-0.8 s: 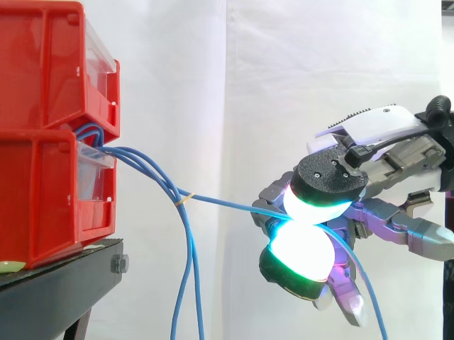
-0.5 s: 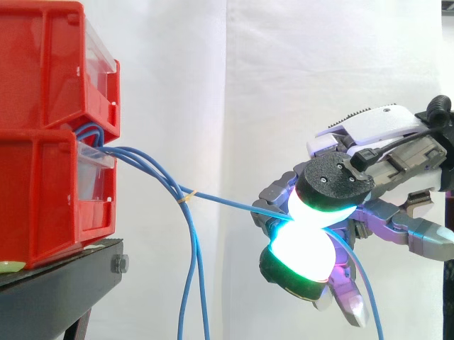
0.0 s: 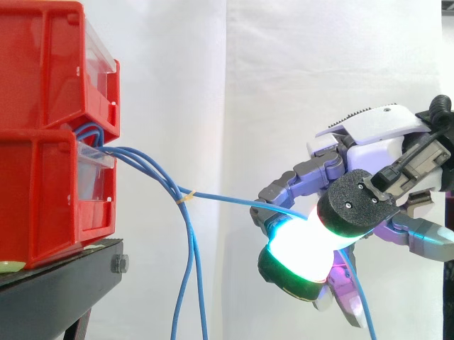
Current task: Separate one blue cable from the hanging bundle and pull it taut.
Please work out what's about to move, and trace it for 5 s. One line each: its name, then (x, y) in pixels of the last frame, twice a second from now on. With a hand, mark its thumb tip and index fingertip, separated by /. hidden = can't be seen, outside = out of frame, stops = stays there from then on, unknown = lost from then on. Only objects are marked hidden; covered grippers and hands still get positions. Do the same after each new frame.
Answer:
blue cable: (252, 203) (252, 203) (251, 205) (251, 208) (250, 210) (248, 215) (246, 220) (245, 225) (244, 228) (249, 222) (279, 200)
robot hand with glowing fingertips: (325, 237)/(312, 237) (302, 166)/(311, 232) (305, 187)/(311, 235) (309, 207)/(311, 239) (312, 227)/(311, 242) (315, 237)/(314, 252) (317, 246)/(317, 262) (319, 255)/(319, 272) (320, 253)/(318, 270) (324, 219)/(321, 236) (349, 201)/(347, 218)

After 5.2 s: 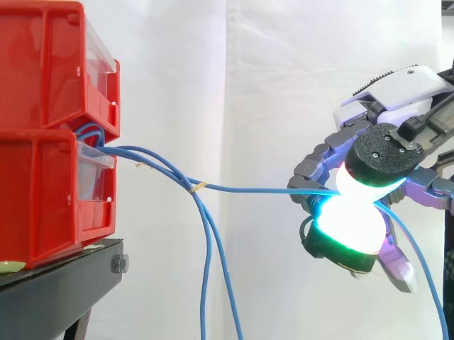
blue cable: (291, 191) (277, 214) (276, 212) (286, 188) (282, 189) (264, 166) (255, 148) (254, 153) (253, 147) (250, 139) (248, 132)
robot hand with glowing fingertips: (359, 193)/(357, 210) (397, 250)/(400, 267) (386, 199)/(383, 215) (374, 131)/(365, 149) (371, 139)/(361, 156) (350, 112)/(337, 128) (339, 90)/(325, 106) (339, 95)/(326, 111) (338, 89)/(324, 106) (336, 84)/(322, 100) (334, 79)/(319, 94)

